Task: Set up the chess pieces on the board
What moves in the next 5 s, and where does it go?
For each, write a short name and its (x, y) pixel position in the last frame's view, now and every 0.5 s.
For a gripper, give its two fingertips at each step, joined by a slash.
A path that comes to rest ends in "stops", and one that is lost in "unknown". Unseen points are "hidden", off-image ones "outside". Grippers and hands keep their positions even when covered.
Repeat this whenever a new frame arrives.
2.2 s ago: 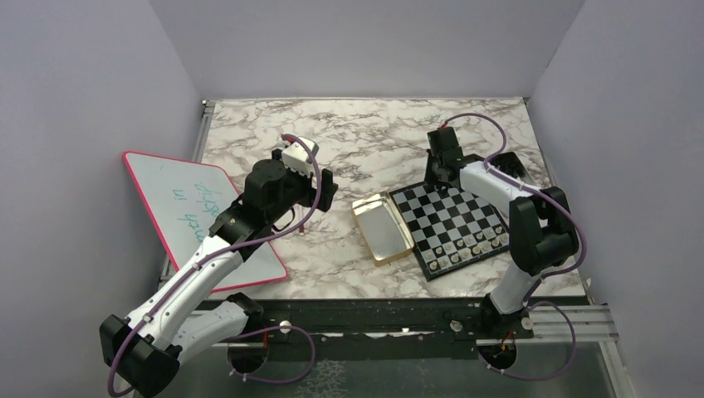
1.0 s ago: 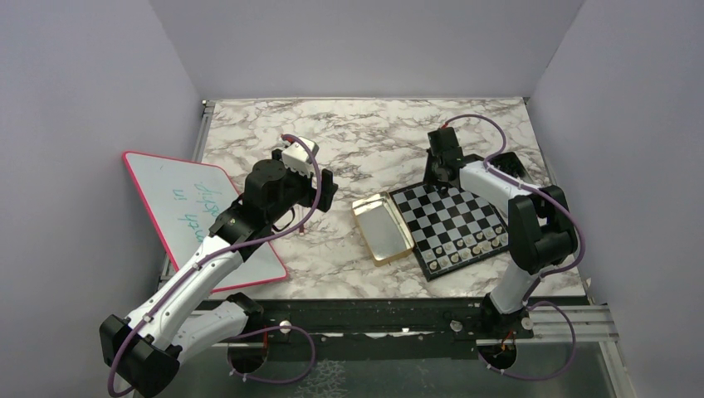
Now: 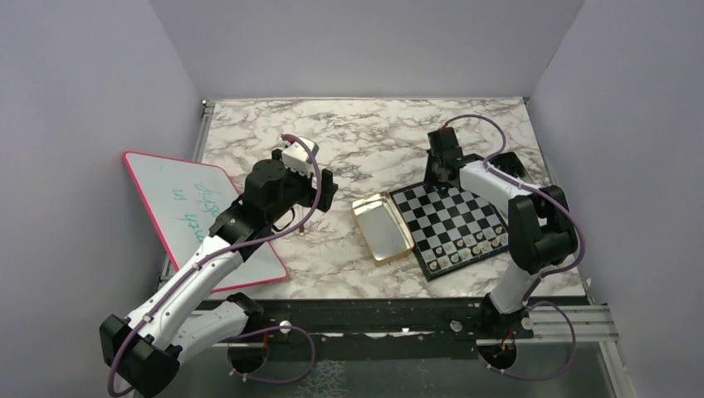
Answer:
robot's right gripper: (428, 180)/(433, 181) (428, 170)/(436, 171) (474, 144)/(481, 146) (508, 158)/(515, 161) (513, 166)/(521, 170) (511, 173)/(521, 177) stops

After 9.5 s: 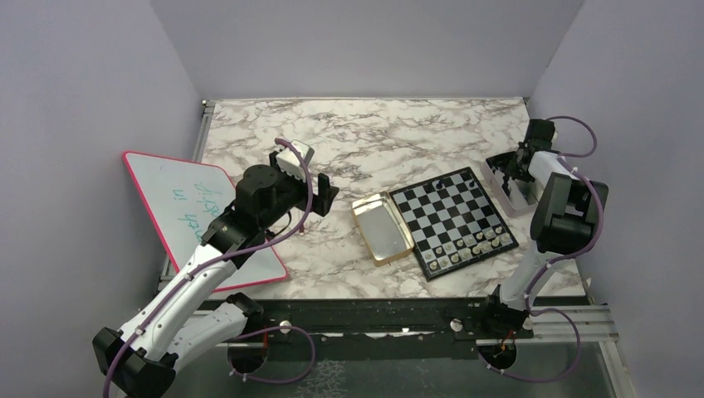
black chess piece: (506, 178) (502, 178) (501, 178) (501, 179) (503, 179) (506, 179) (508, 180) (507, 181) (507, 176) (499, 169) (459, 163)
robot's left gripper: (308, 173)/(338, 188) (308, 173)/(338, 188) (308, 173)/(338, 188) (308, 173)/(338, 188) (308, 173)/(338, 188) (308, 173)/(338, 188) (308, 173)/(338, 188) (308, 173)/(338, 188) (308, 173)/(338, 188) (308, 174)/(338, 190) (323, 172)/(348, 192)
robot's right gripper: (514, 175)/(518, 177) (507, 172)/(516, 176) (498, 172)/(507, 176) (500, 176)/(504, 177) (506, 175)/(508, 176) (508, 172)/(513, 174) (508, 174)/(516, 177) (507, 178)/(513, 180) (511, 178)/(511, 178) (507, 169)/(507, 169) (468, 148)/(468, 148)

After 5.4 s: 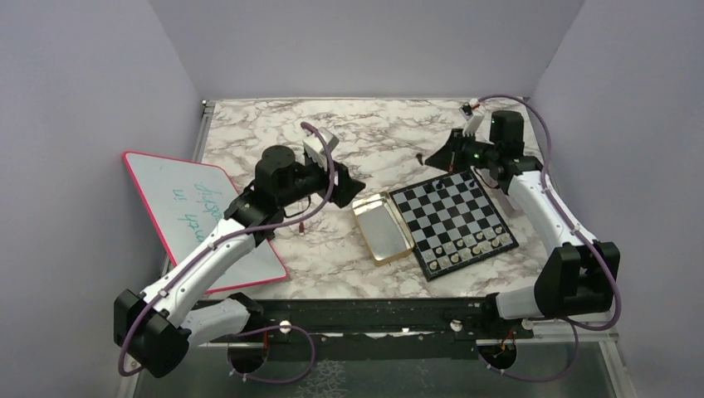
black chess piece: (419, 158) (383, 176) (374, 158) hidden hidden hidden hidden hidden hidden hidden hidden
robot's left gripper: (344, 166)/(365, 183) (357, 163)/(376, 169) (342, 151)/(363, 155) (358, 145)/(376, 147) (361, 147)/(377, 150) (367, 140)/(377, 143) (366, 144)/(375, 147) (366, 146)/(373, 148) (366, 147)/(371, 149) (369, 150)/(372, 151) (380, 131)/(383, 131)
robot's right gripper: (425, 162)/(425, 162) (405, 179)/(406, 179) (413, 176)/(416, 176) (417, 170)/(421, 170) (417, 173)/(421, 172) (419, 172)/(422, 172) (420, 174)/(424, 173) (421, 177)/(425, 177) (422, 176)/(426, 176) (425, 174)/(429, 174) (418, 157)/(424, 156)

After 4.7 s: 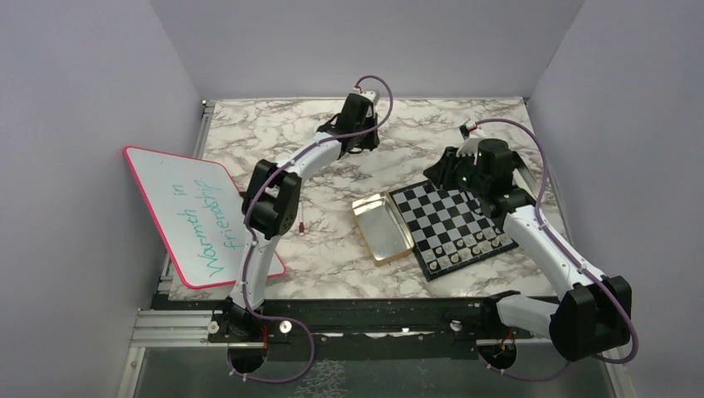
black chess piece: hidden hidden (386, 138) (385, 136) (383, 135) (386, 135) (407, 138) (420, 140) hidden hidden (458, 176)
robot's left gripper: (373, 142)/(376, 142) (385, 132)/(386, 131) (385, 129)/(386, 127) (385, 128)/(385, 125) (381, 128)/(382, 126) (379, 130)/(380, 126) (376, 136)/(381, 126) (353, 127)/(376, 126) (328, 164)/(354, 175) (329, 177)/(355, 192) (326, 176)/(353, 192)
robot's right gripper: (424, 171)/(429, 171) (405, 149)/(412, 146) (383, 144)/(394, 136) (379, 143)/(389, 134) (380, 137)/(382, 135) (381, 135)/(382, 135) (403, 137)/(404, 136) (437, 146)/(438, 146) (459, 169)/(459, 169) (460, 172)/(461, 172) (459, 178)/(460, 178)

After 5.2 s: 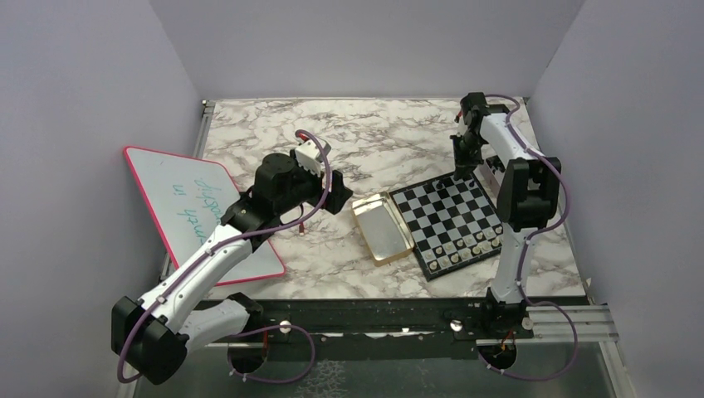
robot's right gripper: (457, 177)/(458, 178) (456, 180)/(459, 180) (456, 180)/(459, 180) (456, 180)/(459, 180) (456, 180)/(460, 180) (456, 180)/(460, 180) (455, 173)/(462, 173) (467, 161)/(474, 162) (507, 160)/(518, 164) stops

